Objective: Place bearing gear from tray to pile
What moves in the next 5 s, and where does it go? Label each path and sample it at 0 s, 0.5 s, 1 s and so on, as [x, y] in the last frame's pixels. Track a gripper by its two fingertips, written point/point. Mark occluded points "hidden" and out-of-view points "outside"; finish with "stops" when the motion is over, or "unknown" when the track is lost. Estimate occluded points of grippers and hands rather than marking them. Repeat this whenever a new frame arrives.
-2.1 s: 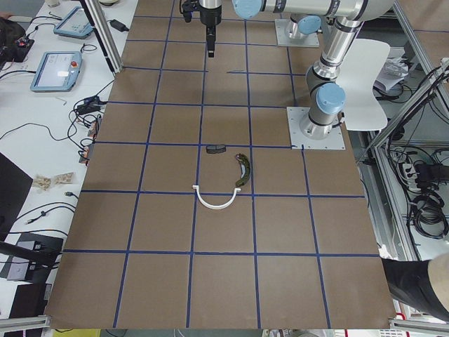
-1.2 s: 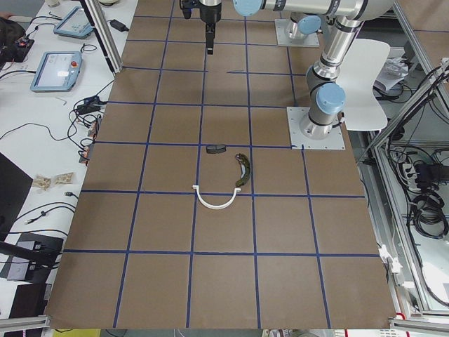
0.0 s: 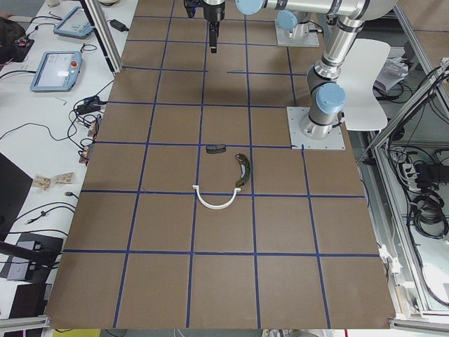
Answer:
robot's right gripper: outside outside outside outside outside outside outside outside outside [216, 12]/[218, 10] [209, 38]/[211, 36]

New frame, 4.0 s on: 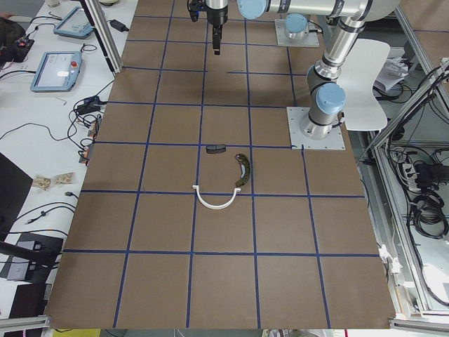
robot's left gripper: [217, 55]/[219, 40] [217, 55]/[219, 40] [217, 55]/[219, 40] [217, 55]/[219, 40] [218, 55]/[219, 40] [214, 55]/[214, 40] [204, 57]/[205, 43] [202, 66]/[203, 54] [200, 69]/[199, 59] [196, 71]/[196, 63] [197, 69]/[197, 63]
robot's right gripper: outside [217, 11]/[218, 9] [209, 37]/[211, 35] [207, 48]/[209, 45] [205, 49]/[210, 42] [201, 27]/[206, 17] outside outside outside outside outside

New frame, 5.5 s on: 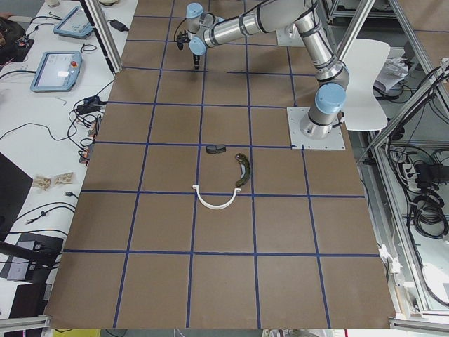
small black bearing gear: [197, 67] [196, 84] [195, 102] [201, 126] [208, 151] [212, 167] stops
robot's left gripper: [197, 68]/[197, 65] [193, 75]/[193, 71] [196, 106]/[197, 103] [199, 145]/[201, 141] [209, 168]/[211, 163] [206, 169]/[211, 155] [189, 130]/[195, 115] [191, 109]/[195, 94] [194, 102]/[197, 88] [195, 100]/[198, 86] [196, 94]/[198, 80]
robot's right gripper: outside outside outside outside outside outside [221, 15]/[222, 13] [218, 39]/[219, 36] [204, 61]/[205, 59] [201, 66]/[203, 64] [196, 63]/[201, 54]

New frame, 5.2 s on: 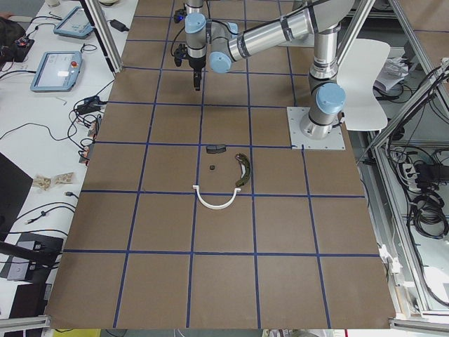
small black bearing gear: hidden hidden hidden [199, 80] [197, 82] [195, 84] [194, 94] [196, 131] [206, 157] [210, 161] [210, 160]
robot's left gripper: [198, 90]/[199, 77] [202, 82]/[202, 69] [203, 80]/[203, 67] [200, 82]/[200, 71] [202, 82]/[202, 76] [199, 80]/[199, 76] [194, 96]/[195, 92] [201, 135]/[203, 131] [211, 158]/[212, 153] [211, 162]/[213, 156] [211, 166]/[214, 154]
robot's right gripper: [190, 51]/[196, 42] [193, 5]/outside outside stops

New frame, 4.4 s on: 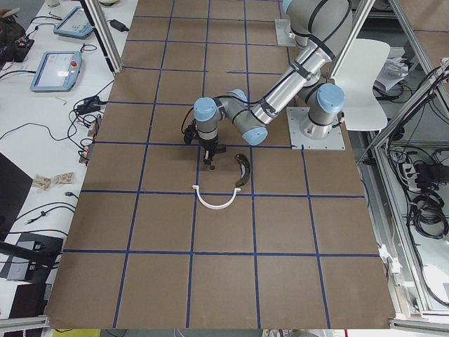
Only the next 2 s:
robot's left gripper: [211, 161]/[213, 156] [211, 164]/[214, 156] [205, 161]/[209, 147] [193, 114]/[197, 100] [205, 53]/[208, 40]

